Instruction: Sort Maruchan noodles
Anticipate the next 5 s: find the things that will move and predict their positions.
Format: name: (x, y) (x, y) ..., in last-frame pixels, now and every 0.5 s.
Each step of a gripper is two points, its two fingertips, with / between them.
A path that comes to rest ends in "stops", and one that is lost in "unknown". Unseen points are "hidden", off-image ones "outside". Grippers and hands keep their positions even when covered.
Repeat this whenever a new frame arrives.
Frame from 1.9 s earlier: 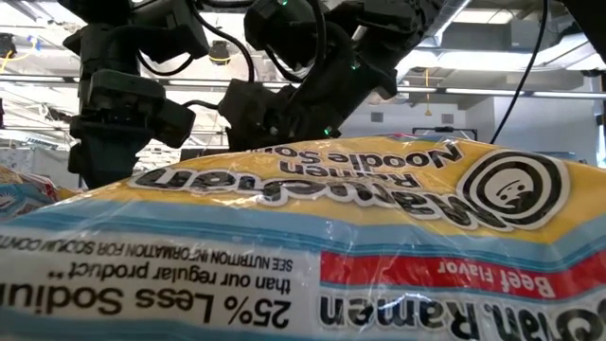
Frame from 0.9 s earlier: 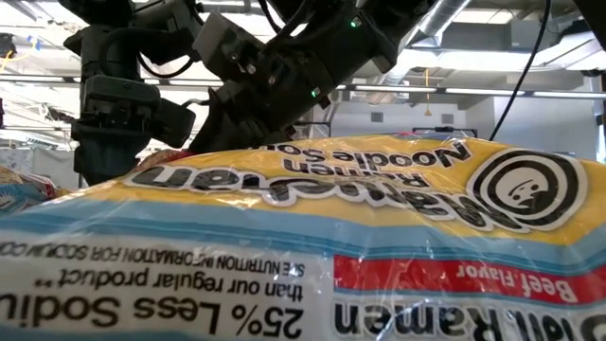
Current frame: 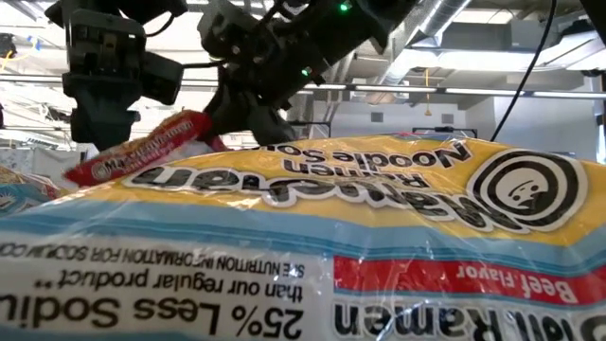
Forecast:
red ramen packet: (151, 156) (177, 155) (205, 153) (238, 141) (236, 113) (238, 65) (250, 15) hidden hidden hidden hidden
robot's left gripper: (119, 159)/(120, 155) (129, 142)/(130, 138) (135, 144)/(136, 140) (139, 148)/(141, 144) (150, 156)/(158, 139) (192, 115)/(200, 83) (207, 98)/(213, 63) (232, 47)/(235, 7) outside outside outside
robot's right gripper: (199, 138)/(199, 138) (210, 124)/(210, 124) (244, 148)/(244, 147) (247, 111)/(247, 111) (250, 96)/(249, 95) (261, 16)/(261, 15) outside outside outside outside outside

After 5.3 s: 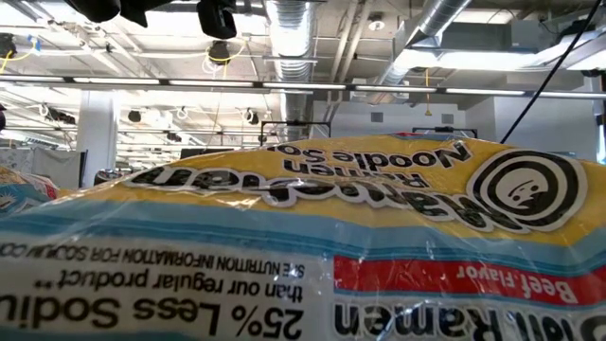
red ramen packet: hidden hidden hidden hidden hidden hidden (282, 3) (267, 49) (251, 95) (242, 120) (233, 141)
robot's left gripper: outside outside outside outside outside outside outside (258, 49)/(258, 48) (237, 98)/(237, 98) (218, 119)/(218, 119) (213, 137)/(213, 137)

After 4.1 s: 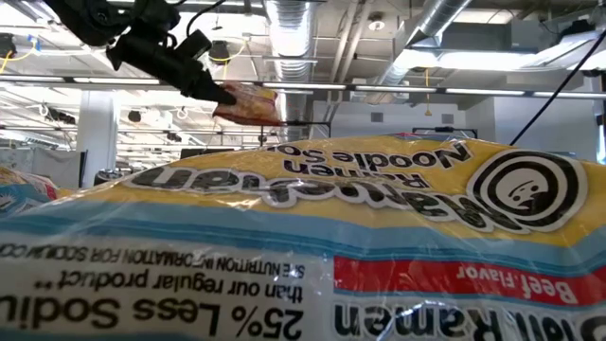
red ramen packet: (248, 104) (240, 124) (232, 145) (223, 165) hidden hidden hidden hidden hidden hidden hidden
robot's left gripper: (235, 101)/(235, 101) (217, 120)/(217, 120) (214, 145)/(214, 145) (219, 164)/(219, 164) (216, 167)/(218, 168) (210, 174)/(215, 173) (212, 164)/(217, 163) (207, 161)/(212, 159) (210, 140)/(215, 138) (201, 154)/(205, 149) (204, 161)/(210, 157)

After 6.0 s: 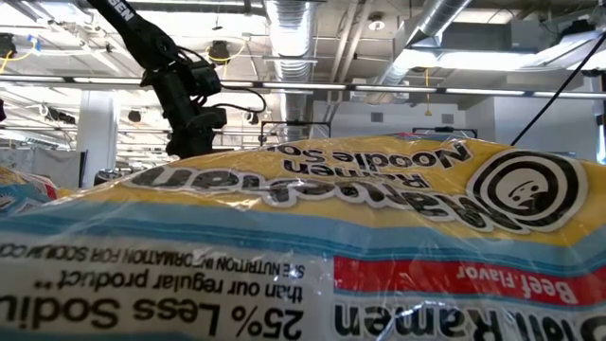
robot's left gripper: (206, 175)/(212, 171) (214, 147)/(220, 142) (221, 112)/(225, 100) (222, 75)/(224, 61) (222, 78)/(224, 65) stops
robot's right gripper: outside outside outside (369, 14)/(369, 19) (468, 16)/(465, 23) outside outside outside outside outside outside

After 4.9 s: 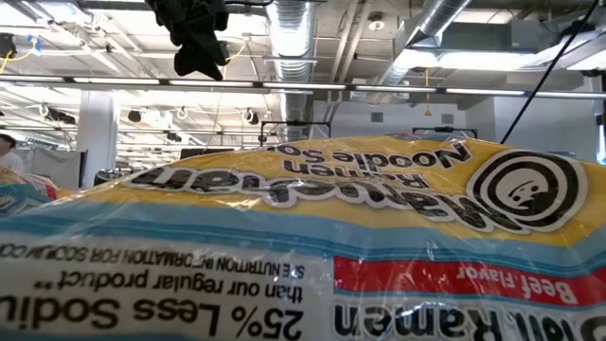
yellow and blue ramen packet: hidden hidden hidden (369, 93) (360, 97) (348, 102) (335, 108) (334, 140) hidden hidden hidden
robot's right gripper: outside outside (584, 102)/(584, 102) (400, 94)/(400, 94) (344, 73)/(344, 73) (348, 76)/(348, 76) (336, 102)/(336, 102) (333, 143)/(333, 143) (338, 154)/(338, 154) (340, 165)/(340, 165) (338, 170)/(345, 169)

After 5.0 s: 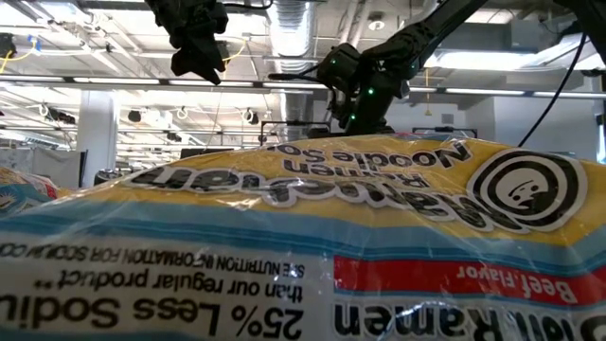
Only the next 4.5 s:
robot's right gripper: (337, 170)/(345, 169) (339, 160)/(351, 159) (326, 160)/(336, 164) (333, 183)/(343, 186) (340, 187)/(350, 189) (335, 181)/(345, 184) (339, 147)/(347, 153) (384, 99)/(389, 108) (462, 109)/(466, 119) (525, 161)/(527, 161)

